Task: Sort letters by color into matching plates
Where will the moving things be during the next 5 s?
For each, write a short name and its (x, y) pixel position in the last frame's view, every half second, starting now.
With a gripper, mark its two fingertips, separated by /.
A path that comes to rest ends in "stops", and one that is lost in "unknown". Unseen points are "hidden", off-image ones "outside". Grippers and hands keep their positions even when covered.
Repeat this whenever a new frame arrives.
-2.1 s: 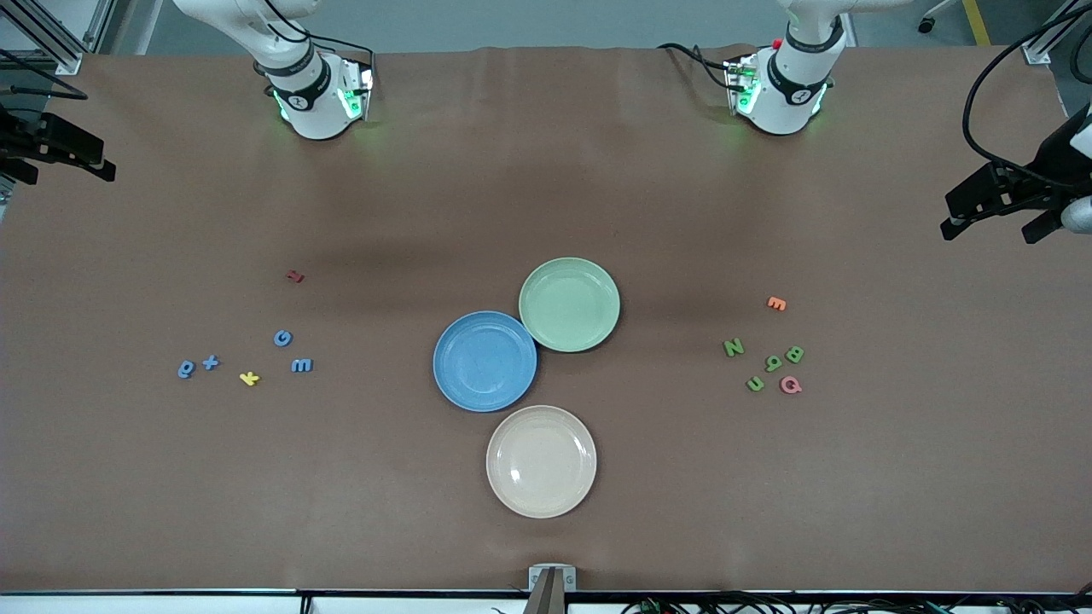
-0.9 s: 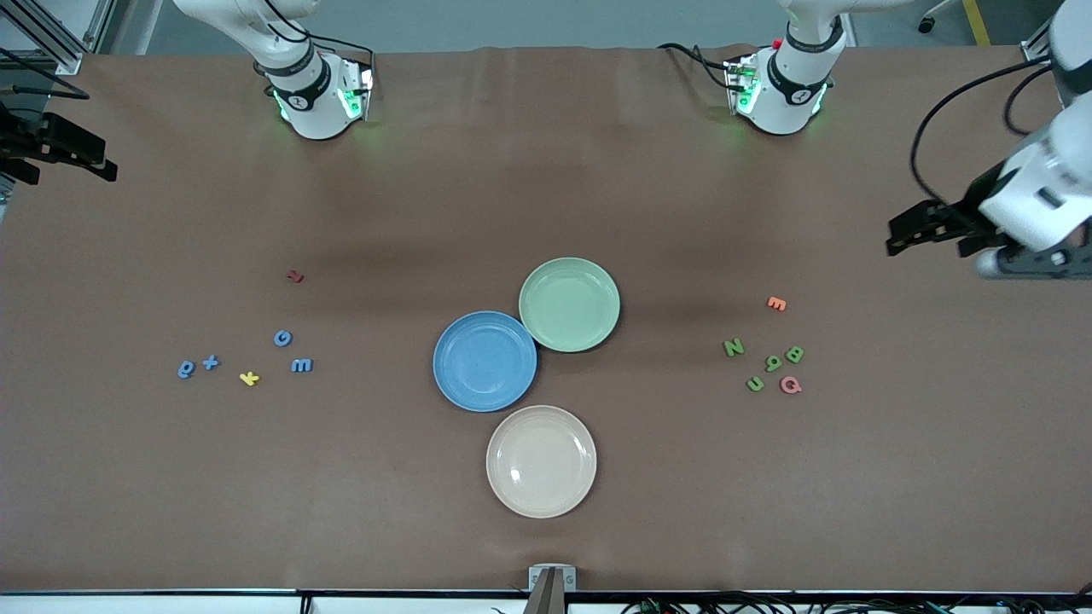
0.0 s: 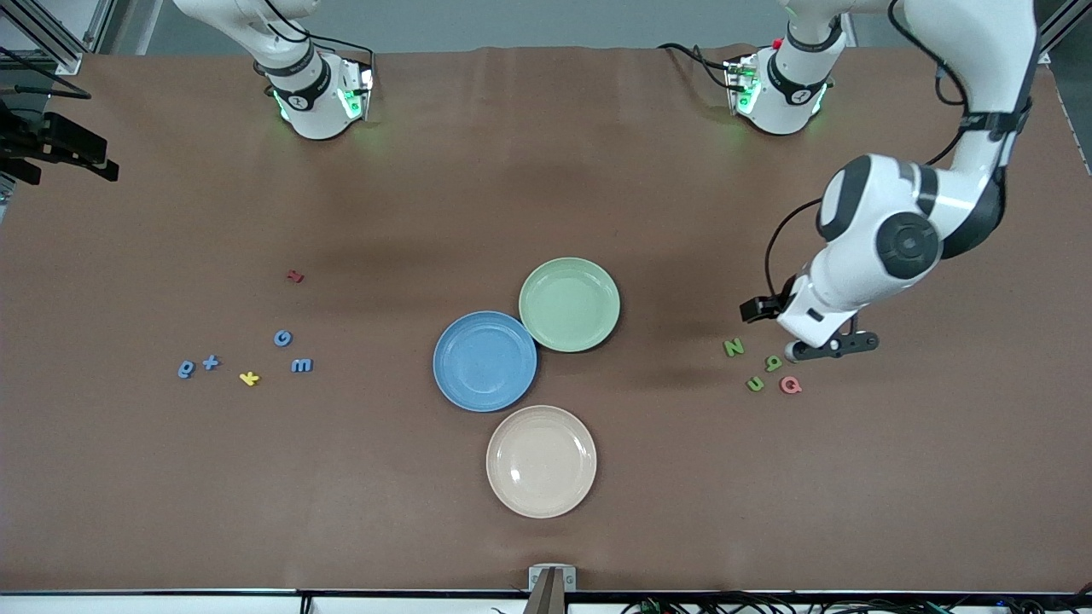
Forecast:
robot's left gripper: (749, 319)/(798, 313) (725, 340)/(770, 330) (719, 352)/(760, 340) (716, 358)/(751, 347) (718, 358)/(744, 349) (724, 357)/(739, 353) (726, 358)/(740, 353) (688, 326)/(704, 321) (603, 291)/(619, 285) (572, 283)/(587, 278) (557, 276)/(572, 271)
robot's right gripper: (44, 179)/(116, 175) (46, 179)/(117, 175) (42, 178)/(113, 175) (46, 176)/(117, 172) (52, 178)/(121, 175) (46, 179)/(116, 177) (42, 180)/(113, 178) (35, 180)/(106, 178) (37, 226)/(105, 227) (68, 293)/(128, 297) (91, 329)/(148, 333)

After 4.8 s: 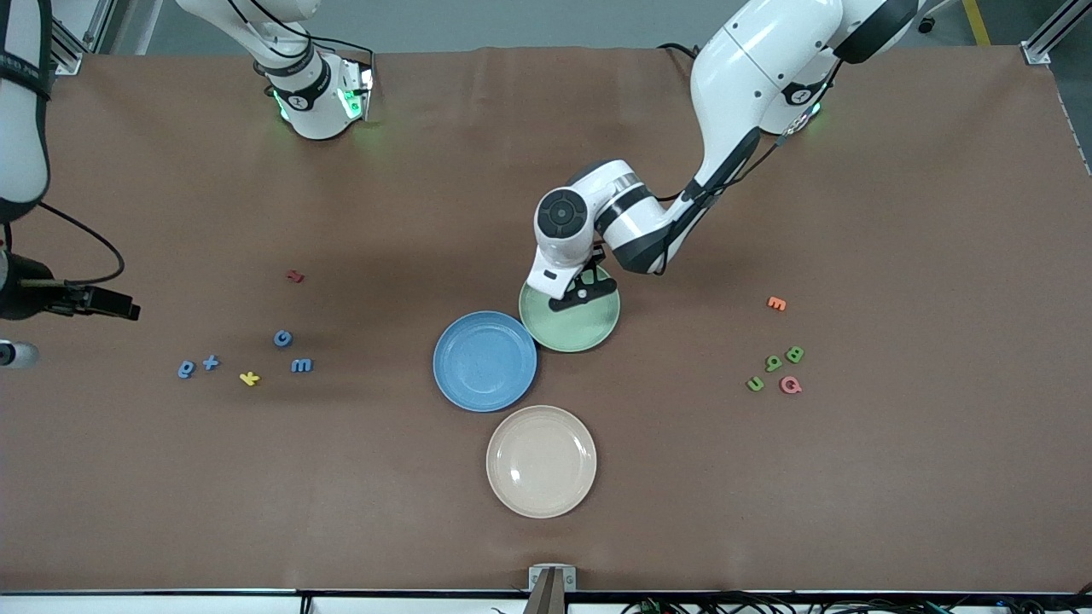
robot's left gripper: (561, 277)/(576, 272) (554, 285)/(582, 275) (573, 312)/(609, 298) (632, 338)/(671, 326) (708, 367)/(749, 363) (739, 379)/(786, 381) (729, 381)/(775, 385) (730, 384)/(771, 389) (733, 384)/(769, 389) (741, 386)/(766, 389) (746, 388)/(762, 389)
robot's right gripper: (77, 311)/(136, 314) (131, 349)/(183, 351) (174, 349)/(221, 340) (189, 354)/(224, 343) (195, 360)/(226, 350) (201, 363)/(228, 354) (200, 368)/(225, 359) (203, 369)/(228, 361) (203, 368)/(226, 360) (206, 366)/(219, 362) (206, 359)/(218, 355)

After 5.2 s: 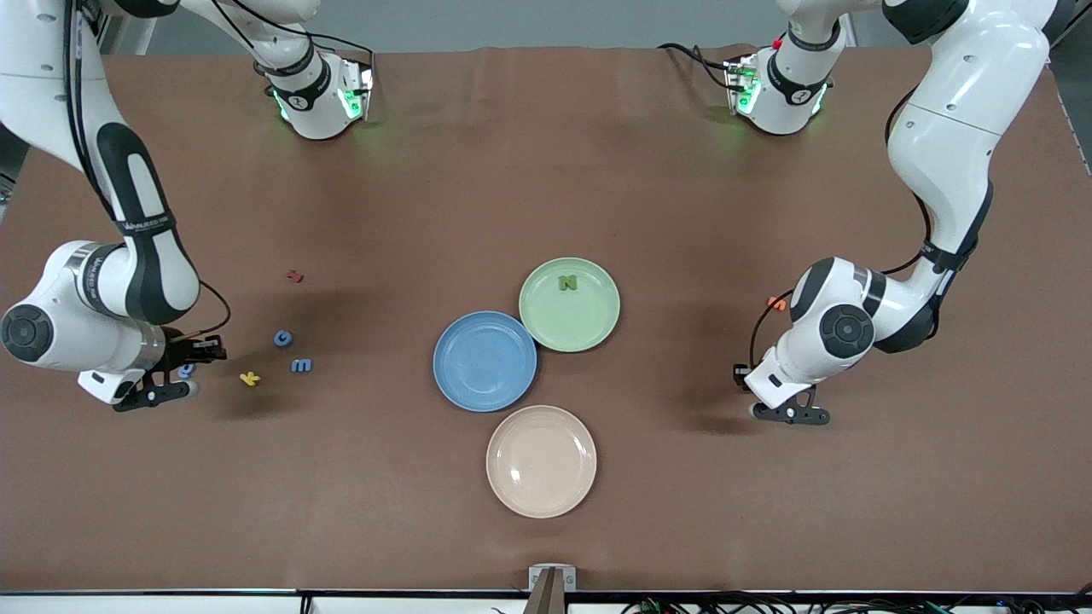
robot's left gripper: (746, 387)/(762, 389) (726, 363)/(742, 365) (661, 335)/(677, 335) (607, 311)/(623, 310) (582, 294)/(598, 293) (577, 290)/(594, 289) (569, 295)/(610, 292) (612, 320)/(657, 315) (678, 342)/(724, 337) (734, 359)/(780, 355) (739, 362)/(784, 358)
robot's right gripper: (210, 358)/(223, 354) (297, 343)/(310, 343) (404, 330)/(417, 334) (473, 335)/(485, 341) (494, 349)/(505, 355) (496, 350)/(510, 358) (477, 351)/(516, 372) (410, 358)/(453, 377) (340, 358)/(386, 372) (276, 377)/(323, 378) (272, 372)/(316, 366)

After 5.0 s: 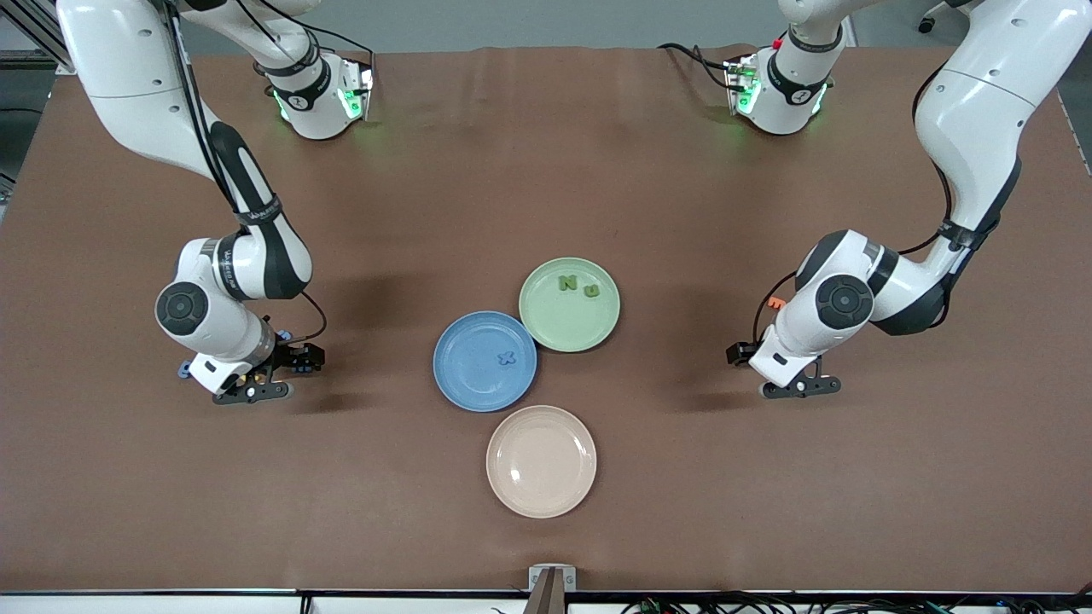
blue letter m: hidden (302, 365) (302, 365) (302, 365) hidden hidden hidden hidden hidden hidden (503, 341)
robot's left gripper: (738, 363)/(783, 358) (749, 367)/(790, 363) (744, 368)/(779, 365) (749, 371)/(785, 367) (751, 370)/(788, 366) (749, 366)/(785, 363) (752, 367)/(778, 365) (757, 370)/(775, 369) (756, 371)/(772, 369) (703, 347)/(720, 345) (611, 313)/(628, 311)
robot's right gripper: (272, 372)/(317, 366) (275, 368)/(319, 364) (280, 365)/(322, 361) (288, 366)/(317, 363) (293, 366)/(312, 364) (309, 358)/(328, 358) (416, 343)/(434, 349) (482, 330)/(499, 338) (486, 329)/(503, 336) (486, 330)/(513, 341) (462, 340)/(501, 357)

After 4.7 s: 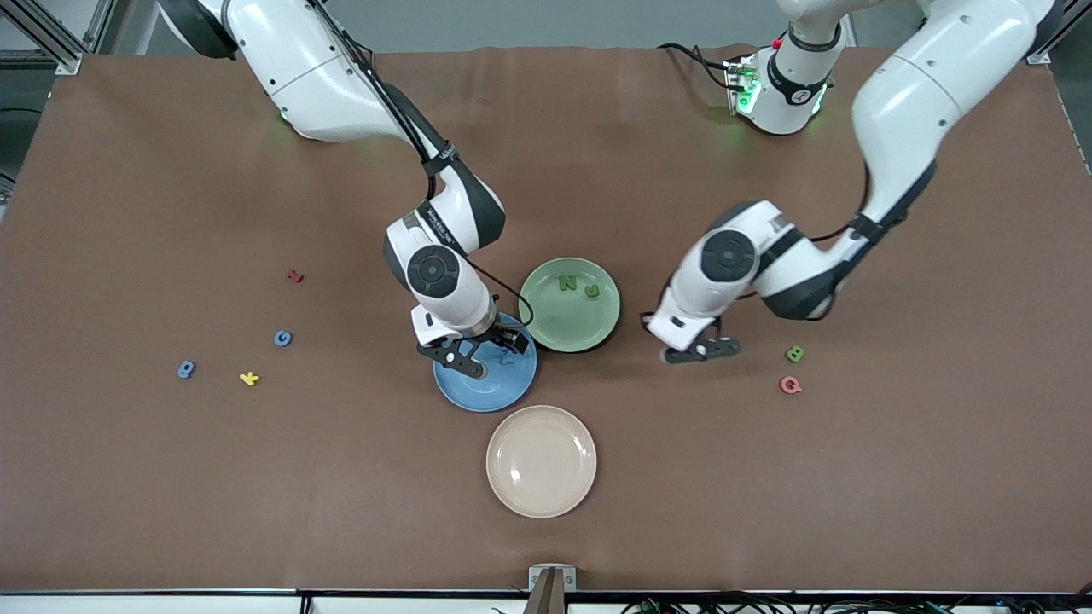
robot's left gripper: (659, 332)/(676, 330) (582, 303)/(599, 300) (548, 301)/(565, 299) (541, 318)/(557, 314) (532, 320)/(553, 316) (537, 337)/(579, 327) (599, 338)/(643, 328) (679, 335)/(723, 330) (745, 344)/(789, 342) (775, 353)/(819, 353) (773, 360)/(811, 361)
robot's right gripper: (477, 331)/(515, 347) (430, 348)/(472, 362) (328, 344)/(373, 348) (257, 342)/(302, 337) (242, 341)/(285, 335) (254, 343)/(293, 338) (265, 340)/(294, 336) (273, 339)/(289, 337) (300, 336)/(316, 335) (391, 332)/(408, 336) (469, 338)/(485, 343)

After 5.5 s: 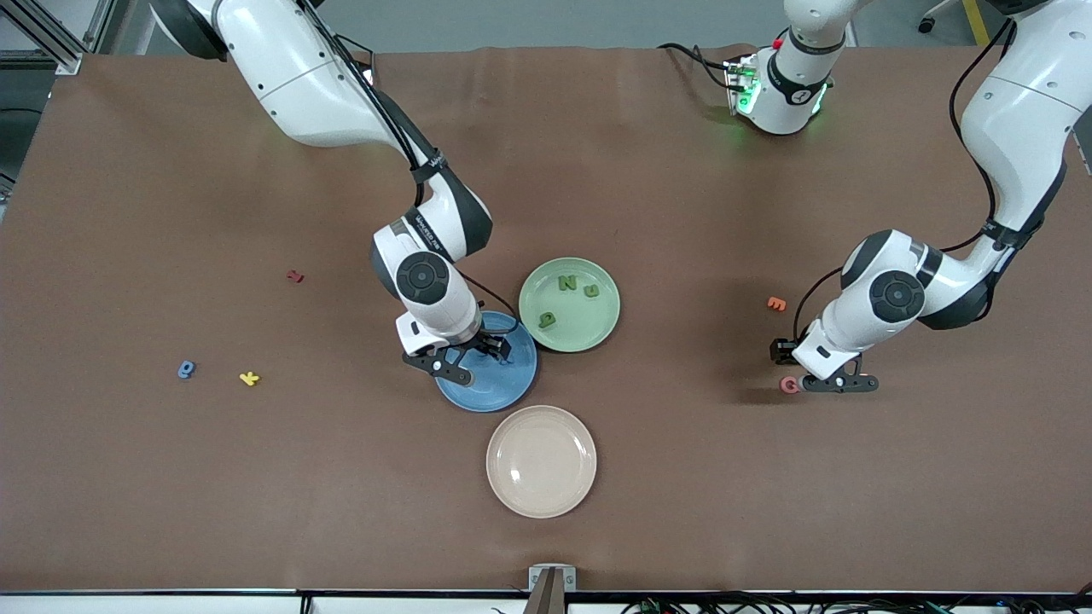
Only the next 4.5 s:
robot's left gripper: (779, 361)/(811, 361) (781, 361)/(808, 361) (784, 361)/(804, 361) (788, 362)/(800, 362) (790, 361)/(802, 361) (768, 353)/(781, 352) (687, 332)/(699, 329) (608, 319)/(620, 316) (567, 312)/(579, 309) (563, 315)/(574, 312)
robot's right gripper: (460, 341)/(497, 354) (434, 339)/(476, 354) (411, 336)/(454, 350) (375, 338)/(419, 348) (270, 346)/(316, 347) (166, 358)/(214, 349) (164, 370)/(210, 357) (160, 378)/(204, 366) (169, 376)/(207, 365) (176, 376)/(193, 371)

